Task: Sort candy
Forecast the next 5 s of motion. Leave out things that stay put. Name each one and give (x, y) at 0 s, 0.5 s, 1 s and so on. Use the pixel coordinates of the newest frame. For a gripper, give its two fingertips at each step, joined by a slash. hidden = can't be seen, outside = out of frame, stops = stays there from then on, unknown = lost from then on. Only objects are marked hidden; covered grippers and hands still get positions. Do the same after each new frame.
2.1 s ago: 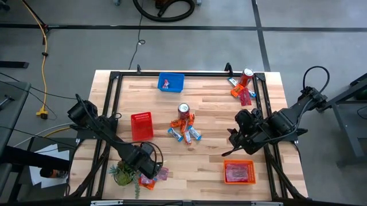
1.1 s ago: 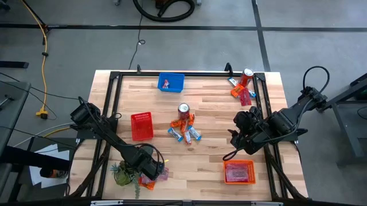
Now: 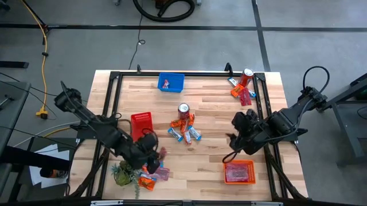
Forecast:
pink candy packet: (161, 156) (192, 137) (192, 136) (192, 135) hidden hidden hidden hidden hidden hidden (237, 171)
robot's left gripper: (163, 156)/(163, 156) (192, 135)/(192, 135) (193, 135)/(193, 135) (193, 132)/(193, 132) (190, 131)/(190, 131) (173, 121)/(173, 123) (175, 132)/(175, 134) (174, 134)/(175, 136) (174, 135)/(174, 137) (168, 134)/(168, 136) (156, 116)/(156, 118)
robot's right gripper: (226, 135)/(231, 125) (197, 150)/(199, 138) (187, 147)/(189, 134) (185, 144)/(188, 132) (188, 138)/(189, 136) (224, 151)/(224, 151) (247, 180)/(247, 180) (245, 176)/(245, 176) (246, 180)/(246, 170) (233, 172)/(239, 162) (221, 106)/(232, 104)

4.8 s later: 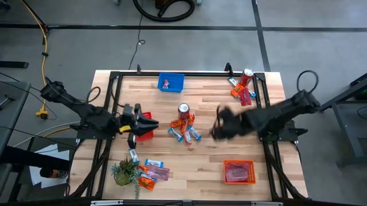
pink candy packet: (245, 97) (245, 97) (245, 97) (236, 95) (227, 94) (216, 109) (212, 138) (242, 170) (239, 171) (235, 172) (235, 171)
robot's left gripper: (158, 122)/(158, 125) (157, 108)/(158, 110) (157, 84)/(159, 85) (158, 79)/(159, 81) (150, 71)/(152, 72) (159, 81)/(159, 83) (179, 106)/(179, 108) (184, 119)/(184, 120) (182, 115)/(182, 117) (182, 117)/(182, 118) (182, 118)/(182, 120)
robot's right gripper: (216, 128)/(226, 123) (234, 99)/(244, 98) (238, 97)/(248, 97) (240, 102)/(245, 101) (234, 101)/(234, 101) (206, 106)/(206, 105) (213, 148)/(213, 148) (245, 176)/(245, 176) (247, 168)/(247, 168) (240, 174)/(239, 169) (241, 172)/(242, 159)

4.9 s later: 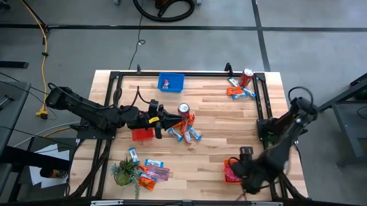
pink candy packet: (158, 172) (158, 172) hidden hidden hidden hidden (209, 144) (212, 147) (213, 144) (215, 143) (222, 154)
robot's left gripper: (182, 118)/(182, 120) (182, 130)/(182, 132) (164, 181)/(163, 185) (165, 170)/(163, 181) (165, 169)/(164, 177) (187, 156)/(187, 156) (215, 140)/(215, 140) (215, 139)/(215, 139) (216, 135)/(216, 135) (216, 133)/(216, 136) (187, 128)/(188, 136)
robot's right gripper: (242, 177)/(240, 164) (238, 158)/(242, 148) (232, 153)/(236, 143) (232, 153)/(236, 143) (232, 152)/(237, 142) (232, 152)/(236, 142) (215, 155)/(216, 142) (211, 153)/(209, 139) (213, 157)/(208, 143) (209, 148)/(209, 147) (233, 158)/(233, 157)

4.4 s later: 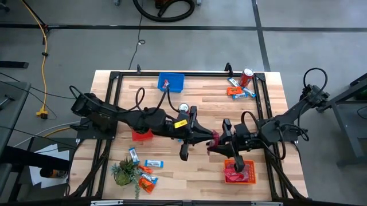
pink candy packet: (213, 141) (221, 152) (228, 163) (234, 171) hidden hidden (241, 167) stops
robot's left gripper: (216, 134)/(216, 135) (192, 126)/(193, 134) (190, 142)/(192, 151) (194, 156)/(196, 165) (188, 149)/(189, 158) (182, 143)/(183, 152) (166, 151)/(168, 159) (158, 167)/(157, 175) (157, 164)/(156, 169) (156, 157)/(156, 166) (156, 155)/(155, 163)
robot's right gripper: (208, 149)/(208, 147) (226, 151)/(226, 151) (241, 176)/(241, 176) (237, 175)/(237, 175) (242, 172)/(242, 169) (244, 175)/(244, 164) (238, 163)/(240, 152) (235, 158)/(239, 148) (235, 159)/(238, 149) (234, 158)/(238, 148) (233, 156)/(237, 145)

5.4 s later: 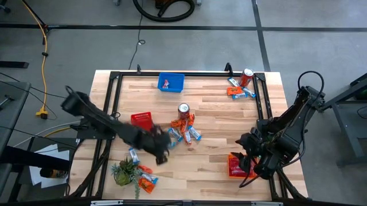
blue and white candy bar: (171, 145) hidden hidden hidden hidden (145, 132) stops
blue and white candy bar: (175, 134) (175, 134) (175, 134) (175, 134) (175, 134) hidden hidden hidden hidden hidden (147, 117)
robot's left gripper: (169, 144)/(169, 145) (153, 119)/(153, 119) (145, 123)/(146, 123) (151, 124)/(157, 129) (179, 139)/(175, 148) (180, 130)/(178, 138) (177, 134)/(174, 141) (176, 134)/(173, 142) (175, 138)/(171, 143) (183, 125)/(183, 125) (154, 111)/(154, 111)
robot's right gripper: (232, 153)/(236, 142) (229, 149)/(234, 139) (228, 148)/(233, 138) (227, 147)/(232, 137) (224, 142)/(230, 132) stops

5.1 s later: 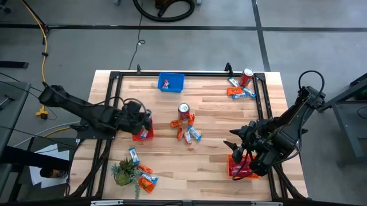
blue and white candy bar: (240, 96) (240, 96) (240, 96) hidden hidden (239, 96) (237, 101) (230, 122) (235, 126) stops
robot's left gripper: (148, 114)/(148, 114) (141, 123)/(144, 124) (148, 114)/(153, 118) (154, 93)/(158, 99) (153, 73)/(158, 77) (154, 60)/(157, 65) (151, 56)/(154, 60) stops
robot's right gripper: (224, 141)/(230, 132) (224, 141)/(230, 132) (215, 124)/(223, 119) (225, 94)/(234, 94) (233, 92)/(239, 95) (239, 97)/(239, 97) (233, 100)/(233, 100) (229, 123)/(229, 123) (230, 123)/(233, 123) (234, 123)/(242, 127) (235, 124)/(237, 124)

